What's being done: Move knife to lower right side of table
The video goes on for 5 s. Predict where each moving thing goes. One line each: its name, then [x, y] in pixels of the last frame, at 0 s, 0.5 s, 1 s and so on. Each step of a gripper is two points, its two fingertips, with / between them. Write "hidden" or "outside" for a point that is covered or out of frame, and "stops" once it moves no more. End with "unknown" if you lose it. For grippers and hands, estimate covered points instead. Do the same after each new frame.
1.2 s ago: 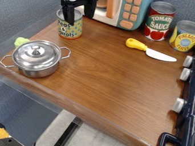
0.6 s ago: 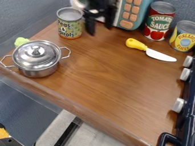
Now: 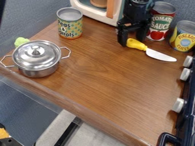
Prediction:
toy knife with yellow handle: [150, 51] [149, 52] [146, 55] [141, 48] [142, 58] [144, 84] [143, 94] [144, 97] [144, 100] stops
black robot gripper: [123, 46]/[140, 42] [125, 48]/[138, 43] [122, 47]/[134, 43] [121, 36]/[135, 34] [131, 39]/[148, 43] [141, 62]/[158, 70] [140, 66]/[157, 76] [136, 57]/[157, 68] [133, 48]/[156, 60] [129, 43]/[155, 55] [128, 42]/[153, 53]

